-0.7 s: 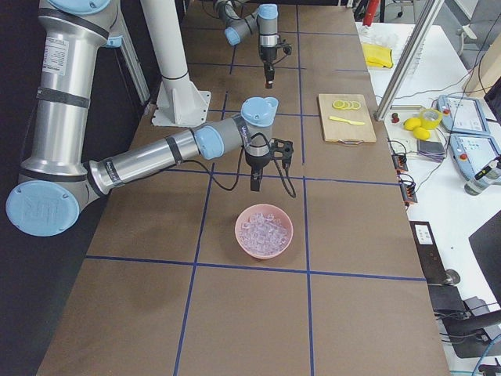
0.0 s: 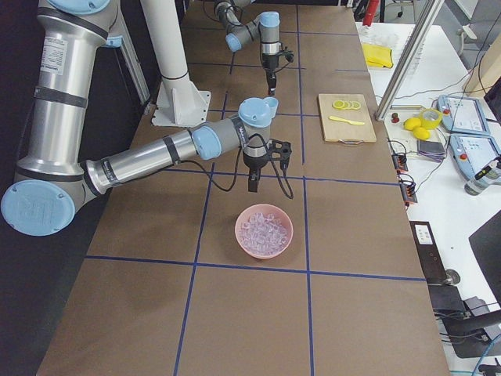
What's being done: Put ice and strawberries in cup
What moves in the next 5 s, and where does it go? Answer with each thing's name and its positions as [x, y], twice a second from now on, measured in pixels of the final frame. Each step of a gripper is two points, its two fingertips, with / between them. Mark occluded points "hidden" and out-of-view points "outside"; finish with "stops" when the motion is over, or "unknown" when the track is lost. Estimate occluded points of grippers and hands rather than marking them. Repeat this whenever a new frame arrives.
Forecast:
robot's left gripper: [270, 92]/[271, 94] [270, 92]/[271, 95] [269, 90]/[271, 94] [269, 73]/[268, 78] [278, 33]/[274, 38] outside outside outside outside outside outside
robot's right gripper: [258, 169]/[255, 190] [258, 169]/[255, 191] [258, 170]/[255, 192] [257, 181]/[256, 204] [256, 197]/[257, 222] [256, 217]/[259, 243] [250, 227]/[252, 253] [247, 229]/[248, 256] [254, 227]/[256, 254] [260, 223]/[262, 250] [260, 221]/[263, 248]

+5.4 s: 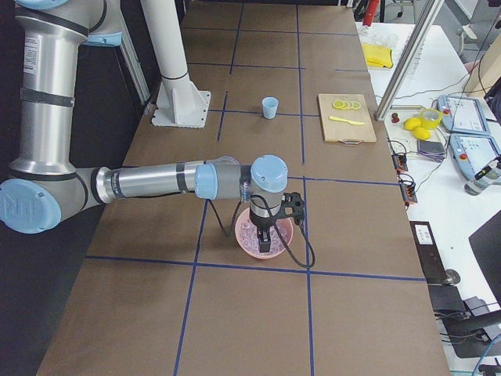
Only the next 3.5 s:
robot's right gripper: [260, 221]/[263, 248] [259, 222]/[262, 248] [261, 218]/[264, 244] [260, 218]/[264, 244] [260, 220]/[263, 246] [258, 221]/[261, 248] [254, 223]/[258, 249] [246, 226]/[250, 253]

